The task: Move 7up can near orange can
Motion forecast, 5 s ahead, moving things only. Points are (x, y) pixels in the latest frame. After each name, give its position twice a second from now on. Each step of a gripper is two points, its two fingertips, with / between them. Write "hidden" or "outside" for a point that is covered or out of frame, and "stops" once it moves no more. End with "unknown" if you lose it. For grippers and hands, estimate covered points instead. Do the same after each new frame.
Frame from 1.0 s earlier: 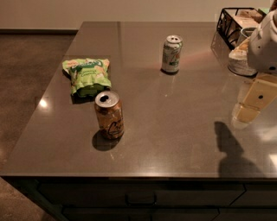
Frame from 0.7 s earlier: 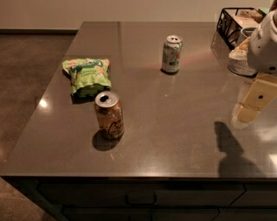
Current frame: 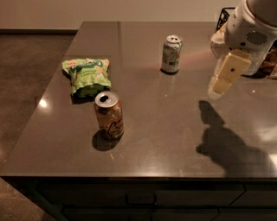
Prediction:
silver-green 7up can: (172, 54) (172, 54) (172, 54) (172, 54) (172, 54) (172, 54) (168, 55) (163, 55) (158, 56) (152, 73) (147, 91)
robot gripper: (213, 95)/(213, 40) (190, 71)/(201, 30) (173, 57)/(190, 28) (161, 50)/(181, 30) (157, 49)/(178, 33) (159, 51)/(173, 36) (157, 52)/(166, 38) (152, 53)/(158, 39) (147, 54)/(151, 41) (143, 73)/(144, 58) (138, 93)/(137, 75)

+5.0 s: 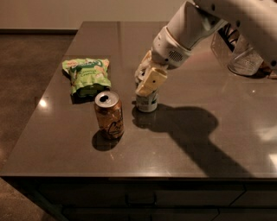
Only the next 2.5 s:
silver-green 7up can: (147, 91) (143, 93) (139, 93) (139, 100) (138, 103) (136, 104)
robot gripper: (138, 93)/(137, 75) (134, 96)/(131, 77) (131, 97)/(127, 77) (131, 103)/(126, 83) (133, 109)/(125, 83) (137, 116)/(122, 80)

